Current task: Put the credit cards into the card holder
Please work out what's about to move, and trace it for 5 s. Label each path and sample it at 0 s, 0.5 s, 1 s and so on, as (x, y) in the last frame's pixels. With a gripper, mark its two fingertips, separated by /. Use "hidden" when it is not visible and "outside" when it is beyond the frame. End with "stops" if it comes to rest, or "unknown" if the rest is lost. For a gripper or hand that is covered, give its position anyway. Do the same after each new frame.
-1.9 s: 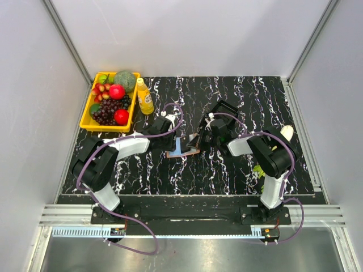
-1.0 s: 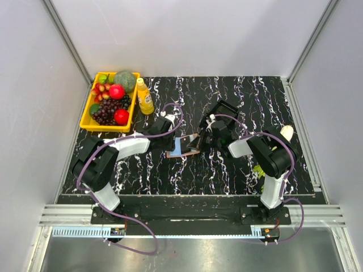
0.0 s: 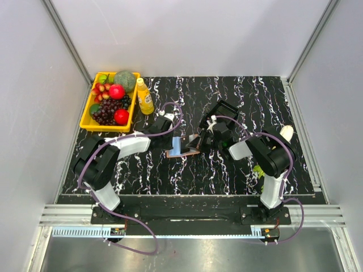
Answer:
black credit card: (186, 144) (186, 145) (185, 145) (184, 144) (183, 145) (182, 145) (181, 146) (180, 146) stops
right gripper: (186, 146)/(189, 147) (186, 146)/(189, 148) (186, 147)/(188, 148) (185, 146)/(187, 148) (183, 147)/(186, 148) (181, 147)/(185, 149) (179, 147)/(183, 149) (177, 147)/(182, 151) (175, 147)/(182, 151) stops

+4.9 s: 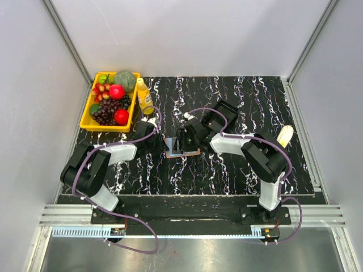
right gripper: (174, 148)/(181, 152) (172, 148)/(181, 151) (172, 147)/(181, 151) (173, 145)/(182, 151) (173, 144)/(182, 151) (172, 143)/(181, 150) (171, 142)/(180, 149) (175, 141)/(183, 147) (182, 140)/(187, 144) (180, 141)/(186, 146) (174, 141)/(180, 149)

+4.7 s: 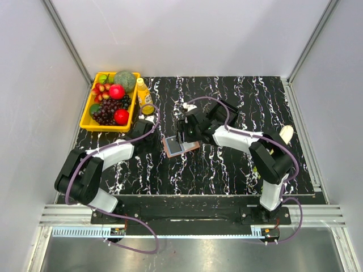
right gripper: (176, 141)/(183, 148) (171, 142)/(178, 150) (166, 143)/(172, 151) (166, 142)/(173, 150) (166, 141)/(174, 150) (169, 139)/(176, 147) (171, 139)/(179, 147) (173, 138)/(181, 146) (171, 140)/(179, 147) (168, 142)/(175, 150) (168, 143)/(175, 150)

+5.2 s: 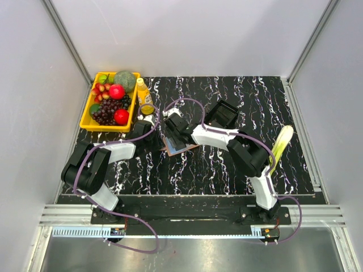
right gripper: (171, 142)/(178, 150) (172, 141)/(179, 148) (170, 141)/(176, 148) (167, 142)/(174, 149) (166, 142)/(172, 150) (167, 142)/(174, 149) (168, 141)/(176, 148) (173, 140)/(180, 147) (177, 139)/(185, 145) (179, 137)/(186, 143) (178, 135)/(185, 142)

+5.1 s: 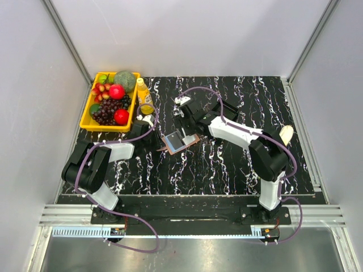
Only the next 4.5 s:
right gripper: (178, 134)/(185, 142) (172, 140)/(182, 145) (169, 142)/(179, 146) (168, 142)/(179, 145) (169, 142)/(180, 146) (172, 139)/(181, 148) (171, 136)/(180, 147) (168, 142)/(177, 152) (167, 146)/(177, 156) (168, 143)/(179, 154)

